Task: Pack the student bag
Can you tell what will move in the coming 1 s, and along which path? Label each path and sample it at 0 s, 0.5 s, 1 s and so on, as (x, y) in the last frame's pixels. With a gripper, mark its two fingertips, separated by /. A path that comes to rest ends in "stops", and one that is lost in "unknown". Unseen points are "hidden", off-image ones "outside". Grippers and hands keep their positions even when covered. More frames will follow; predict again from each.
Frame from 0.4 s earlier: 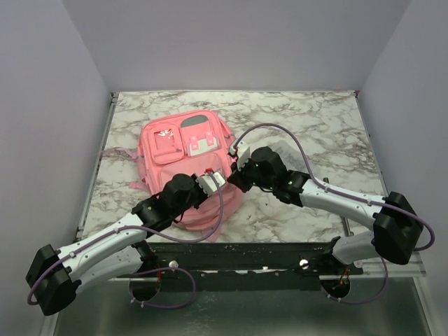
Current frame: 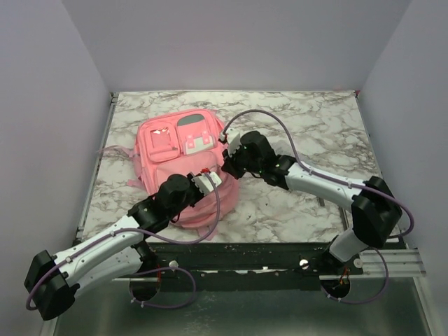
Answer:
pink backpack: (185, 167) (174, 168) (178, 168)
robot's left gripper: (203, 182)/(203, 182) (201, 183)/(201, 183) (211, 166)/(221, 175)
robot's right gripper: (224, 166)/(224, 166) (226, 159)/(236, 153) (267, 146)/(292, 143)

